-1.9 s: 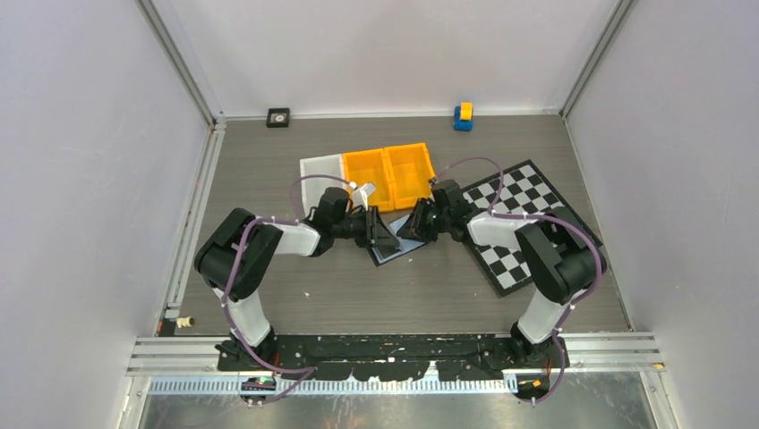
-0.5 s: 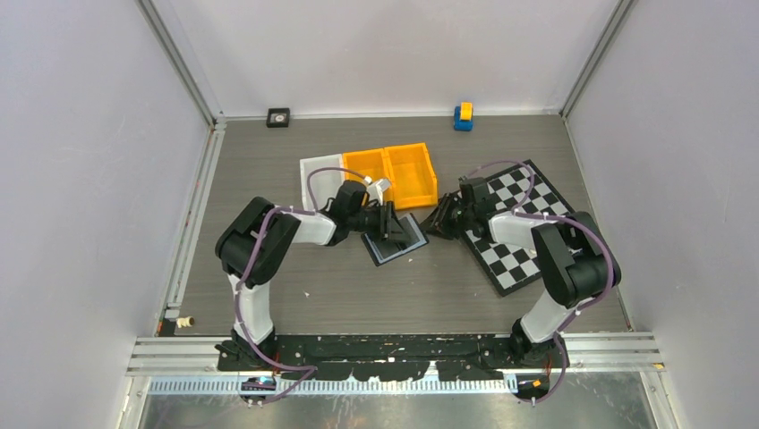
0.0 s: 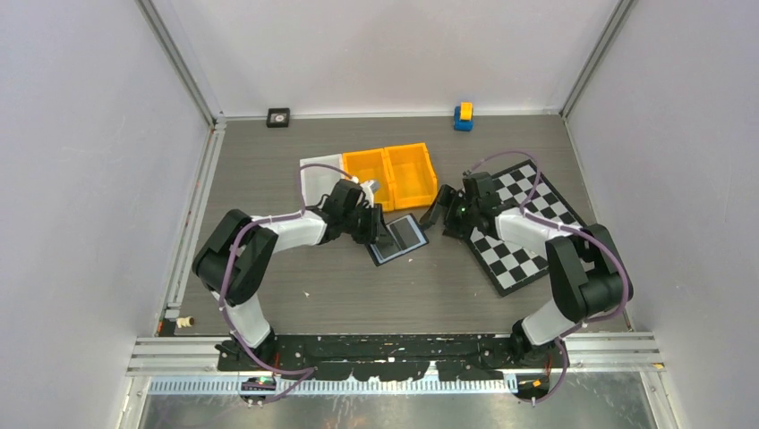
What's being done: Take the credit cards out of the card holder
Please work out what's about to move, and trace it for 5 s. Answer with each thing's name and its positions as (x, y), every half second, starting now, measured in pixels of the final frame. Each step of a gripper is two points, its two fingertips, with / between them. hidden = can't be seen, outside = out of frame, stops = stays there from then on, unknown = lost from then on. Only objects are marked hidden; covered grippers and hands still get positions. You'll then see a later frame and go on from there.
black card holder with pale blue sleeves: (396, 239) (391, 238) (388, 237) (387, 238) (387, 238) (385, 238) (383, 239) (376, 241) stops
black credit card: (384, 245) (378, 242) (375, 241) (374, 241) (374, 241) (372, 241) (370, 240) (364, 241) stops
robot's left gripper: (386, 242)/(392, 242) (377, 240)/(383, 240) (376, 238)/(382, 238) (375, 238)/(381, 239) (375, 239)/(381, 239) (375, 239)/(381, 239) (376, 238)/(381, 239) (373, 240)/(380, 241) (376, 241)/(382, 241) (377, 241)/(383, 240) (369, 246)/(375, 245)
robot's right gripper: (422, 222)/(443, 232) (405, 232)/(421, 236) (417, 237)/(417, 237) (415, 232)/(434, 237) (408, 226)/(428, 230) (399, 226)/(414, 230) (410, 232)/(411, 233) (407, 241)/(408, 241) (394, 236)/(402, 242) (392, 239)/(396, 242) (395, 239)/(395, 239)

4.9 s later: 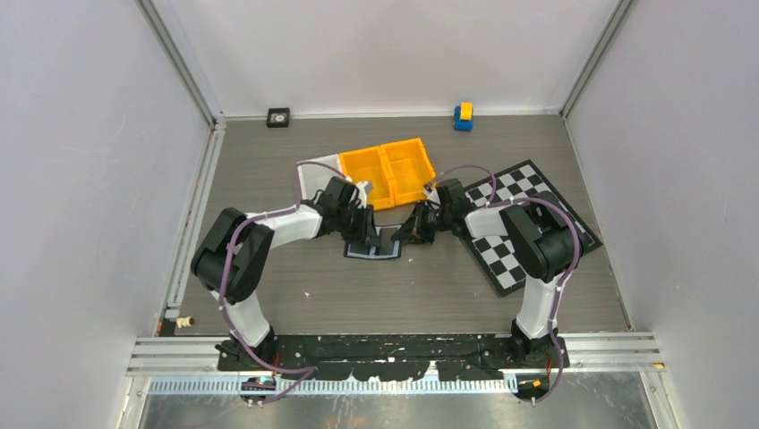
black card holder with pale blue sleeves: (372, 243) (373, 235) (374, 227) (375, 223) (375, 220) (377, 215) (378, 208) (378, 206) (380, 207) (384, 208) (389, 211)
black credit card: (361, 242) (361, 234) (362, 226) (363, 221) (362, 217) (363, 211) (363, 204) (363, 203) (365, 203) (365, 203) (360, 199)
robot's left gripper: (373, 244)/(379, 244) (364, 233)/(370, 232) (363, 223)/(369, 221) (369, 220)/(375, 219) (372, 222)/(377, 221) (377, 221)/(380, 220) (378, 212)/(379, 212) (377, 211)/(377, 211) (381, 218)/(382, 216) (382, 215)/(382, 215) (369, 211)/(369, 211)
robot's right gripper: (394, 239)/(394, 239) (396, 233)/(396, 233) (393, 224)/(393, 225) (389, 221)/(389, 221) (391, 220)/(392, 220) (393, 215)/(393, 215) (396, 208)/(397, 208) stops

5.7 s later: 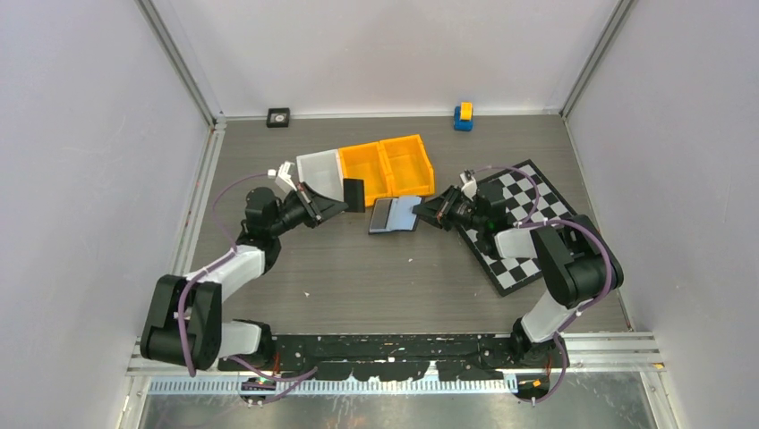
black credit card: (353, 194) (356, 187) (362, 177) (368, 171) (368, 179) stops
robot's left gripper: (346, 205)/(347, 205) (354, 205)/(354, 204) (361, 187)/(361, 187) (364, 173)/(365, 172) (357, 177)/(368, 171) (351, 220)/(377, 216) (347, 223)/(372, 219) (357, 220)/(375, 215) (364, 214)/(372, 205) (370, 216)/(372, 203) (377, 214)/(377, 203)
robot's right gripper: (412, 210)/(412, 210) (415, 218)/(416, 219) (413, 220)/(414, 220) (414, 222)/(414, 222) (413, 221)/(413, 222) (409, 226)/(409, 226) (406, 219)/(407, 219) (411, 214)/(412, 214) (411, 205)/(411, 205) stops

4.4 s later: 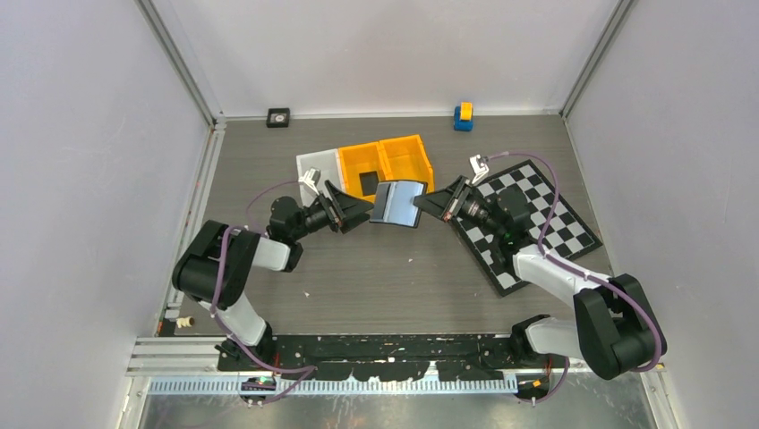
black card holder with pale blue sleeves: (397, 204) (394, 201) (393, 203) (393, 211) (393, 217) (393, 222) stops
robot's left gripper: (369, 215)/(372, 203) (378, 215)/(378, 204) (367, 204)/(367, 199) (367, 203)/(367, 203) (368, 211)/(368, 211) (376, 221)/(377, 218) (376, 224)/(379, 219) (376, 224)/(379, 218) (376, 225)/(376, 225) stops
robot's right gripper: (412, 200)/(412, 200) (410, 200)/(410, 200) (412, 206)/(412, 206) (412, 210)/(412, 210) (411, 216)/(411, 216) (409, 218)/(410, 218) (408, 221)/(409, 221) (408, 221)/(409, 221) (408, 221)/(408, 222) (425, 212)/(436, 218) (431, 204)/(451, 214)

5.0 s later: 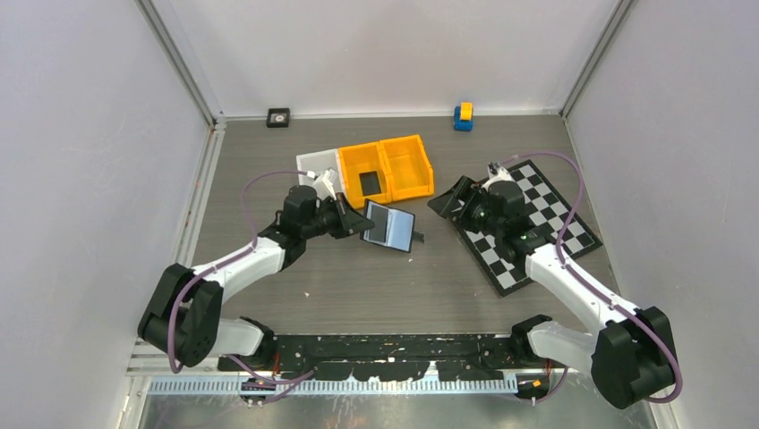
black card holder with pale blue sleeves: (388, 225) (389, 225) (392, 226) (394, 225) (396, 224) (397, 220) (398, 216) (399, 216) (400, 222) (401, 229) (400, 237)
robot's left gripper: (371, 224)/(372, 223) (371, 227)/(372, 227) (376, 226)/(376, 226) (378, 226)/(378, 226) (378, 221)/(379, 221) (382, 220)/(382, 219) (379, 215)/(379, 214) (379, 214)/(379, 214) (380, 218)/(380, 217) (381, 228)/(382, 227) (382, 237)/(383, 237)
robot's right gripper: (431, 203)/(451, 214) (432, 208)/(447, 216) (408, 221)/(415, 223) (396, 230)/(403, 232) (402, 221)/(406, 223) (398, 215)/(400, 216) (396, 210)/(397, 212) (397, 211)/(397, 211) (397, 213)/(398, 214) (396, 224)/(399, 227) (394, 231)/(398, 235)

